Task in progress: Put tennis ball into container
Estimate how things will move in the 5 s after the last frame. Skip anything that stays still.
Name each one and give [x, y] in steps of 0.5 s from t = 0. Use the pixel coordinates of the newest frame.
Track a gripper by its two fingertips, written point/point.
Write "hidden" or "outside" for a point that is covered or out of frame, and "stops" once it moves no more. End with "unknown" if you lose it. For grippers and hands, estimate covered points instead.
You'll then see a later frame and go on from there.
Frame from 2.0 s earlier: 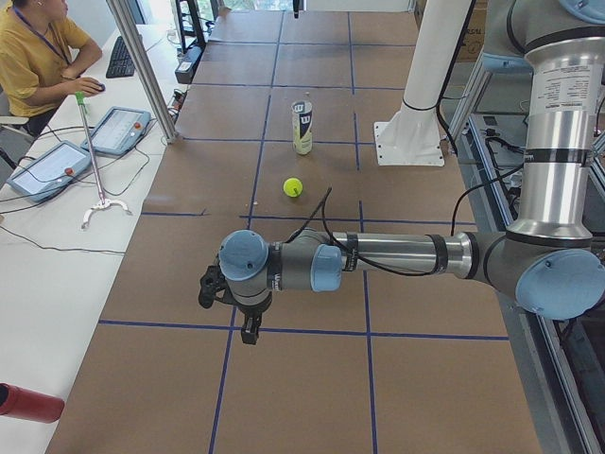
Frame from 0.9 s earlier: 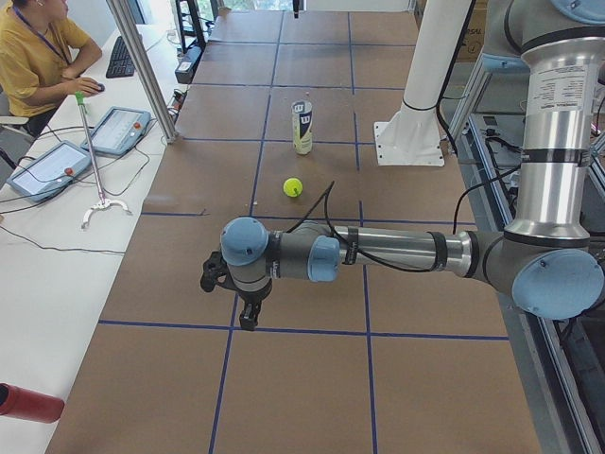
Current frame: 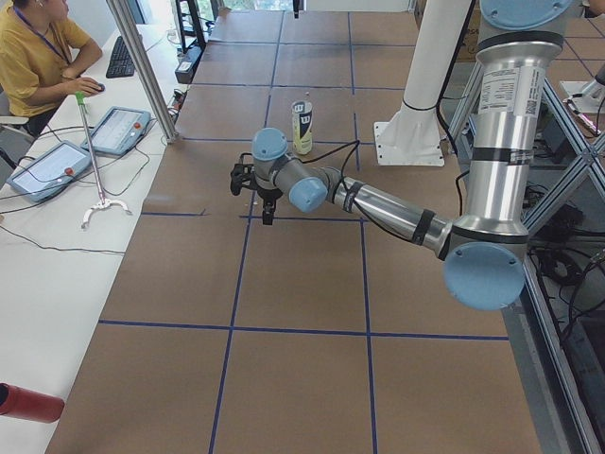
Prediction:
yellow tennis ball: hidden hidden hidden [293, 187] [293, 187] [293, 187] [292, 176] [294, 153] [297, 126] [301, 98] [301, 97]
robot's left gripper: [272, 218]/[275, 193] [287, 199]/[286, 178] [286, 191]/[285, 172] [292, 193]/[291, 176] [291, 197]/[290, 180] [292, 200]/[291, 183] [293, 192]/[292, 180] [292, 150]/[289, 137] [299, 113]/[294, 101] [304, 106]/[299, 95] [305, 109]/[299, 99]

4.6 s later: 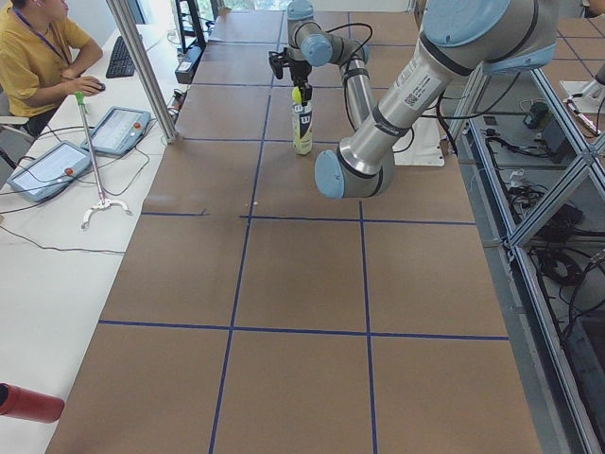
yellow tennis ball: [302, 95] [301, 97] [301, 100] [301, 104] [301, 107] stops
robot's left gripper: [304, 106]/[299, 96] [305, 110]/[299, 99] [304, 112]/[298, 102] [304, 112]/[298, 101] [305, 111]/[298, 98] [287, 131]/[284, 117] [247, 188]/[252, 169] [234, 281]/[247, 256] [234, 337]/[249, 304] [244, 338]/[257, 304] [253, 334]/[264, 300]

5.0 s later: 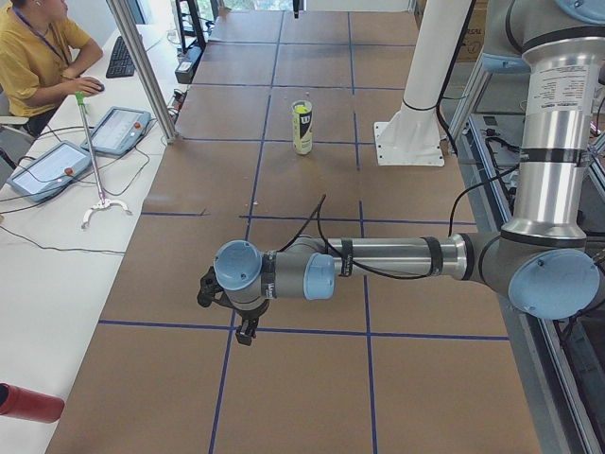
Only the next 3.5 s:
robot's left gripper: [253, 334]/[264, 300] [258, 333]/[268, 298] [259, 334]/[269, 300] [263, 335]/[273, 300] [263, 335]/[273, 300] [264, 337]/[273, 302] [268, 342]/[274, 306] [266, 344]/[273, 309]

